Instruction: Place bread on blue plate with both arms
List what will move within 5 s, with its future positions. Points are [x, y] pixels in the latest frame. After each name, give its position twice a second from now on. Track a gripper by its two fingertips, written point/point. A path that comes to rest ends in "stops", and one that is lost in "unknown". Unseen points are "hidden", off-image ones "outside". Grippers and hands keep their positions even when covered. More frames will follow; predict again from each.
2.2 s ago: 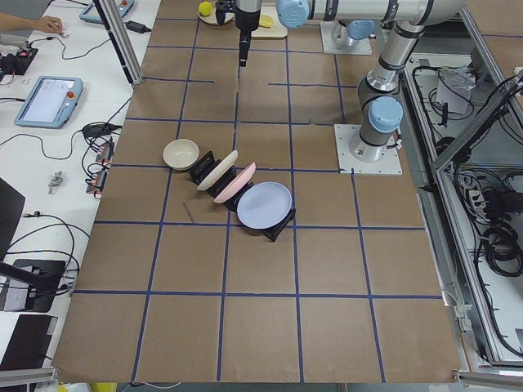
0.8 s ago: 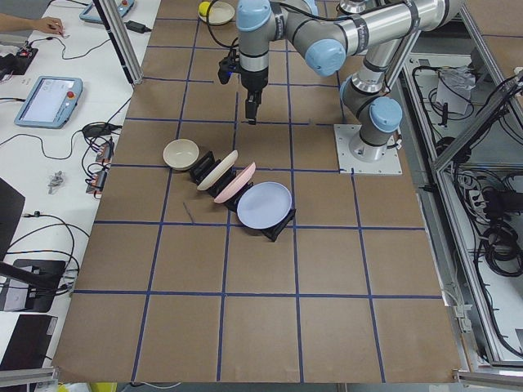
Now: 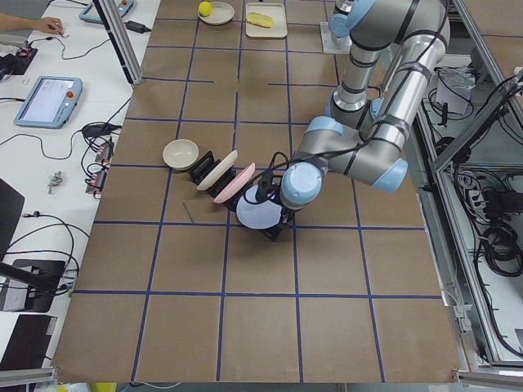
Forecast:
blue plate: [264, 205] [264, 205] [264, 205] [264, 205] [264, 205] [264, 205] [265, 203] [272, 190] [279, 177] [285, 164] [268, 141]
yellow bread: [260, 20] [260, 20] [260, 20] [260, 20] [260, 20] [260, 20] [262, 20] [260, 17] [258, 14] [256, 11] hidden
robot's left gripper: [283, 219]/[292, 193] [251, 224]/[261, 200] [236, 232]/[246, 211] [237, 238]/[247, 217] [241, 232]/[250, 210] [243, 229]/[252, 207] [250, 227]/[253, 220] [253, 222]/[253, 221] [262, 201]/[262, 199] [269, 182]/[269, 180] [253, 158]/[254, 157]
robot's right gripper: [261, 1]/outside [263, 12]/[270, 3] [258, 14]/[265, 6] [254, 16]/[261, 7] [250, 17]/[257, 9] [251, 20]/[258, 12] [256, 26]/[262, 17] [259, 28]/[265, 19] [260, 25]/[262, 22] [254, 14]/[255, 13] outside

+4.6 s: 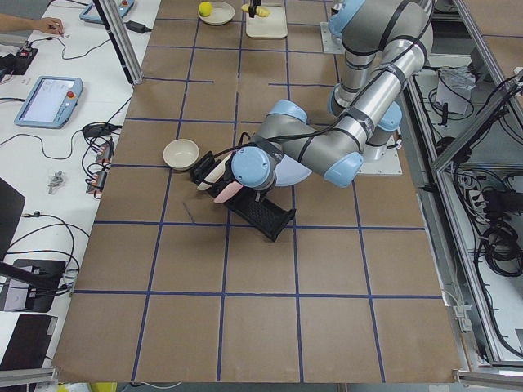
blue plate: [285, 164] [262, 134] [239, 103] [229, 85] [234, 80] [238, 75] stops
yellow bread: [256, 11] hidden hidden hidden hidden [258, 19] hidden hidden hidden hidden [239, 69]
robot's left gripper: [269, 179]/[269, 177] [246, 148]/[247, 146] [221, 117]/[222, 115] [218, 89]/[218, 88] [232, 82]/[232, 80] [236, 100]/[235, 84] [231, 117]/[232, 98] [227, 91]/[230, 72] [224, 52]/[228, 35] [227, 59]/[231, 43] [238, 68]/[241, 52]
robot's right gripper: [253, 10]/[254, 9] outside outside outside [251, 12]/[251, 11] [256, 23]/[257, 23] [252, 42]/[252, 41] [241, 57]/[242, 56] [240, 65]/[240, 64] [240, 71]/[242, 62] [239, 71]/[242, 59]

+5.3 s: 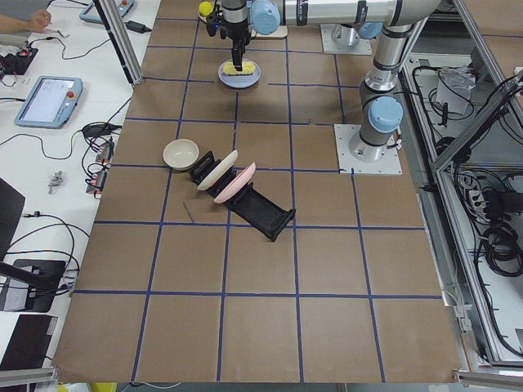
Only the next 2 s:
robot's right gripper: [236, 67]/[239, 55] [232, 34]/[235, 22] [241, 4]/outside outside outside

